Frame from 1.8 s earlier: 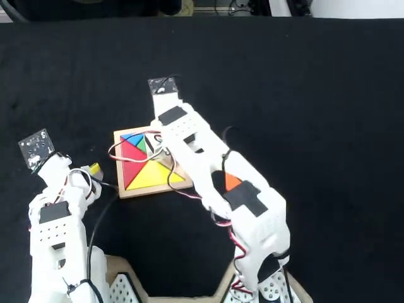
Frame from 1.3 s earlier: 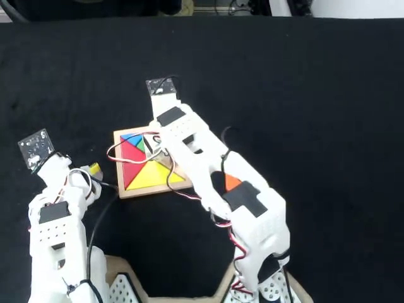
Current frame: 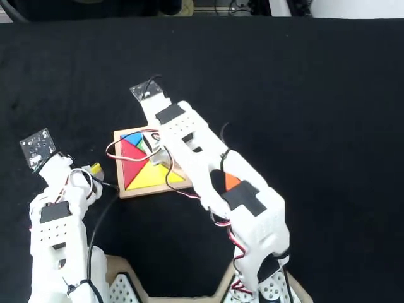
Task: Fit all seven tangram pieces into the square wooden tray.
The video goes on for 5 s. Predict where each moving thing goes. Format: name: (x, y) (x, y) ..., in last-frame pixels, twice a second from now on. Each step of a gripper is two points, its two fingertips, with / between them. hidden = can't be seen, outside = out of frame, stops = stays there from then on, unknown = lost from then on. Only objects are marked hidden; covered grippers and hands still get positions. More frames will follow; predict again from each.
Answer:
right gripper: (162, 156)/(167, 151) (163, 155)/(169, 150) (164, 157)/(169, 152) (162, 155)/(167, 150) (187, 157)/(194, 152) (228, 173)/(239, 168) (230, 188)/(244, 180) (230, 194)/(245, 185) (229, 198)/(244, 187) stops

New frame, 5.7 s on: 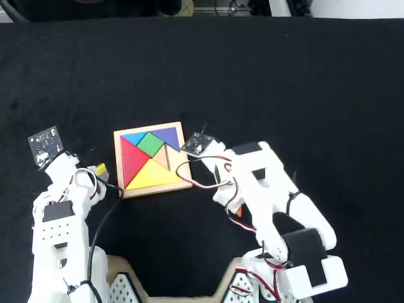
orange parallelogram: (232, 196) (231, 195) hidden hidden (226, 198) hidden hidden hidden (213, 199) (204, 182) (185, 165)
right gripper: (225, 200)/(241, 189) (224, 201)/(239, 189) (221, 203)/(237, 191) (219, 202)/(235, 190) (218, 202)/(233, 189) (213, 207)/(228, 193) (211, 205)/(225, 192) (210, 203)/(223, 191) (209, 202)/(221, 190) (197, 185)/(210, 174) (178, 167)/(191, 159)

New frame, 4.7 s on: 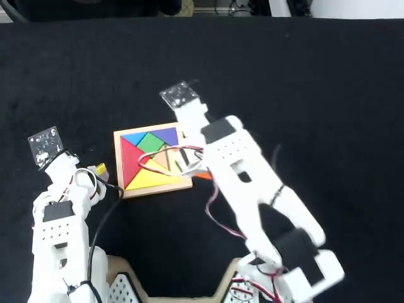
orange parallelogram: (198, 171) (176, 160) (175, 161) (175, 161) (174, 162) (174, 162) (175, 161) (178, 161) (184, 159) (191, 158) (192, 158)
square wooden tray: (152, 160) (152, 160) (152, 160) (152, 160) (152, 160) (152, 160) (153, 159) (155, 159) (162, 158) (168, 157) (170, 157)
left gripper: (98, 172)/(102, 167) (98, 172)/(102, 167) (98, 172)/(102, 167) (98, 172)/(102, 167) (98, 172)/(102, 167) (105, 170)/(110, 167) (107, 168)/(112, 166) (112, 163)/(117, 161) (112, 158)/(117, 155) (112, 152)/(117, 150) (108, 139)/(113, 137)
right gripper: (191, 174)/(203, 163) (169, 162)/(183, 155) (169, 160)/(183, 153) (169, 157)/(183, 150) (184, 143)/(196, 136) (219, 146)/(229, 143) (224, 158)/(233, 155) (223, 158)/(232, 156) (220, 160)/(228, 157) (217, 162)/(223, 159) (221, 152)/(227, 149)

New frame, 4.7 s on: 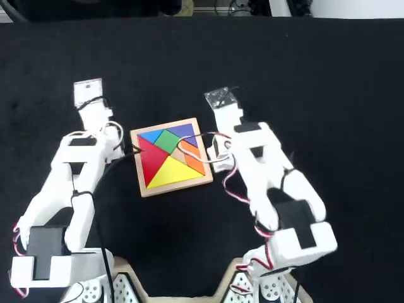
left gripper: (112, 150)/(117, 148) (105, 132)/(111, 130) (98, 114)/(104, 112) (73, 99)/(79, 98) (62, 126)/(68, 125) (67, 140)/(72, 139) (82, 164)/(87, 163) (100, 192)/(105, 192) (107, 203)/(112, 203) stops
right gripper: (215, 163)/(222, 160) (224, 145)/(231, 142) (234, 126)/(241, 124) (252, 116)/(259, 114) (257, 135)/(263, 134) (257, 140)/(263, 139) (241, 167)/(246, 165) (220, 200)/(225, 197) (212, 213)/(217, 210) stops

